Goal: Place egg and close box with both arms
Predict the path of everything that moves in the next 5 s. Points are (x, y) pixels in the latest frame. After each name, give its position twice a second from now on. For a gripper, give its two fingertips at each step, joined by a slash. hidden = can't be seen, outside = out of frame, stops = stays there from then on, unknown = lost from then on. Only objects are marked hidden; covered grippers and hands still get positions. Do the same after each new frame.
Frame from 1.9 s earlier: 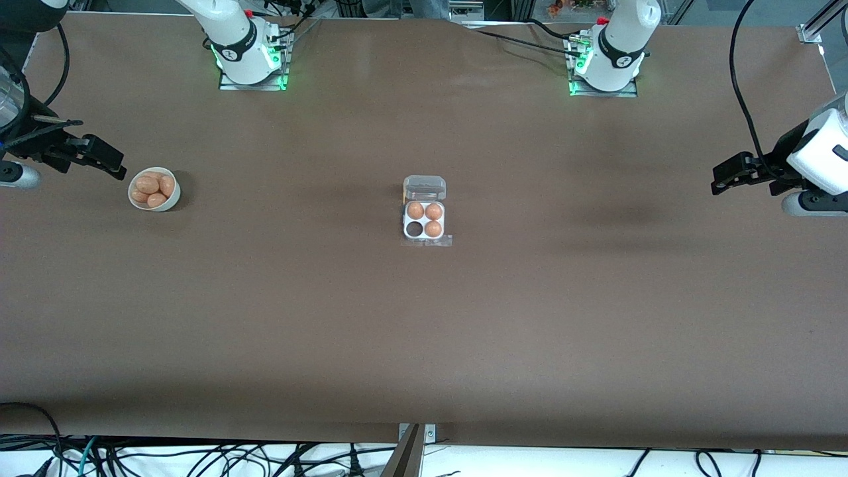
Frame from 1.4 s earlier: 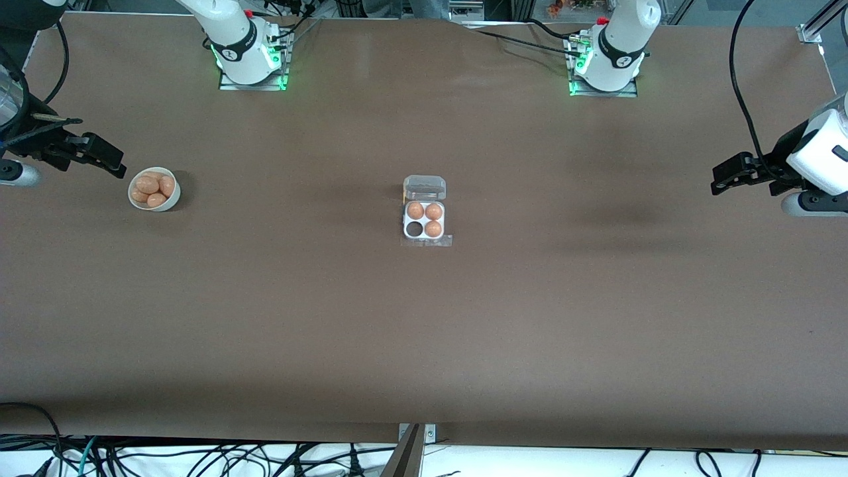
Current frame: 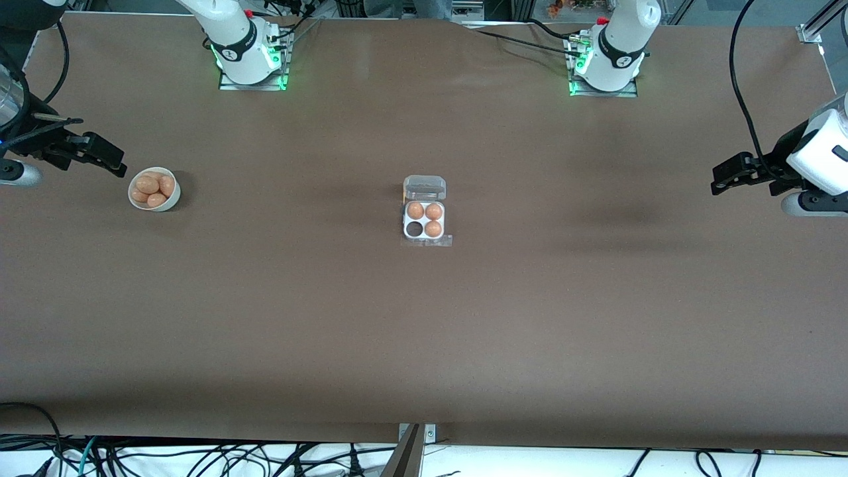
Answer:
robot's right gripper: (70, 166)/(121, 173) (70, 166)/(121, 172) (70, 165)/(121, 172) (83, 172)/(131, 177) (97, 184)/(138, 190) (110, 186)/(147, 189) (122, 181)/(157, 183) (126, 183)/(161, 184) (133, 185)/(159, 185) stops

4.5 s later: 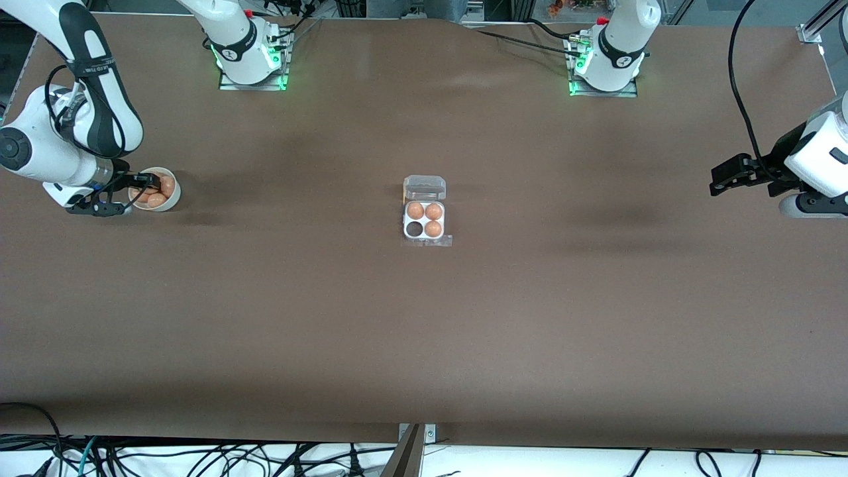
brown egg: (147, 186) (147, 186) hidden hidden hidden hidden hidden (415, 225) stops
robot's left gripper: (714, 190)/(768, 190) (714, 190)/(768, 190) (714, 190)/(768, 190) (712, 192)/(766, 192) (712, 192)/(766, 192) (712, 192)/(766, 192) (711, 192)/(765, 193) (711, 193)/(765, 193) (710, 193)/(764, 193) (709, 192)/(763, 193) (695, 192)/(740, 193)
robot's right gripper: (138, 185)/(157, 185) (139, 184)/(156, 185) (133, 186)/(152, 186) (208, 199)/(228, 201) (305, 206)/(325, 210) (375, 206)/(393, 211) (397, 216)/(414, 220) (405, 219)/(422, 223) (408, 217)/(425, 221) (403, 218)/(425, 223) (387, 230)/(422, 237)

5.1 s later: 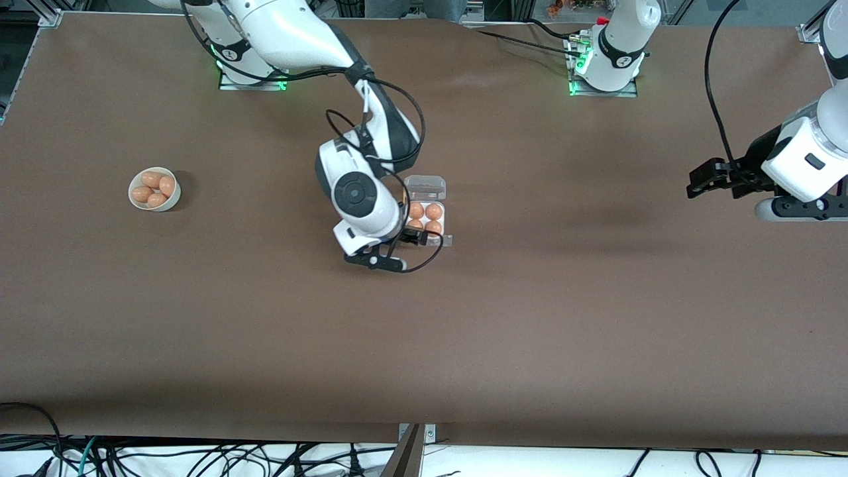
robot's left gripper: (690, 192)/(733, 192) (633, 184)/(652, 184) (565, 159)/(574, 159) (487, 143)/(489, 143) (446, 149)/(448, 149) (434, 155)/(436, 155) (427, 175)/(429, 174) (441, 216)/(447, 216) (529, 243)/(568, 238) (630, 256)/(683, 247) (721, 243)/(779, 237)
robot's right gripper: (380, 234)/(415, 242) (315, 243)/(353, 251) (252, 252)/(292, 260) (187, 234)/(231, 240) (92, 187)/(141, 193) (56, 161)/(108, 165) (65, 165)/(116, 168) stops

